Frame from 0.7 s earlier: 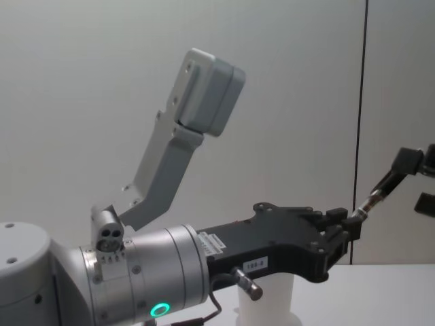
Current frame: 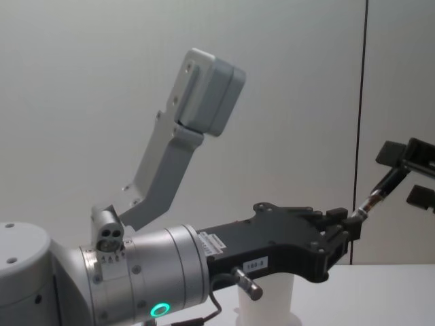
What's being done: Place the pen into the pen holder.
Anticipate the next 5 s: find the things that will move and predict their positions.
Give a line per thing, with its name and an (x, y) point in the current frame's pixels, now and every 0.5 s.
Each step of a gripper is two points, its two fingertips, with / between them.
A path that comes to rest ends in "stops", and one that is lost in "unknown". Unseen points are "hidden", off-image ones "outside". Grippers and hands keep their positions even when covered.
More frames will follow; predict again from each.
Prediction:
black and silver pen: (368, 205) (368, 205) (368, 205) (368, 202) (371, 195) (368, 192) (357, 181) (346, 170) (335, 160) (318, 174) (301, 188)
left gripper: (343, 215)/(357, 223) (343, 215)/(357, 223) (343, 215)/(357, 223) (343, 213)/(357, 221) (338, 212)/(367, 229) (327, 206)/(385, 240) (325, 206)/(386, 241) (324, 206)/(387, 242) stops
right gripper: (381, 153)/(411, 195) (383, 157)/(403, 186) (386, 162)/(396, 177) (389, 162)/(394, 170) (391, 153)/(397, 163) (388, 150)/(394, 160) (374, 141)/(380, 149) (360, 132)/(365, 139) (345, 123)/(351, 129) (325, 138)/(331, 142) (305, 153)/(310, 156)

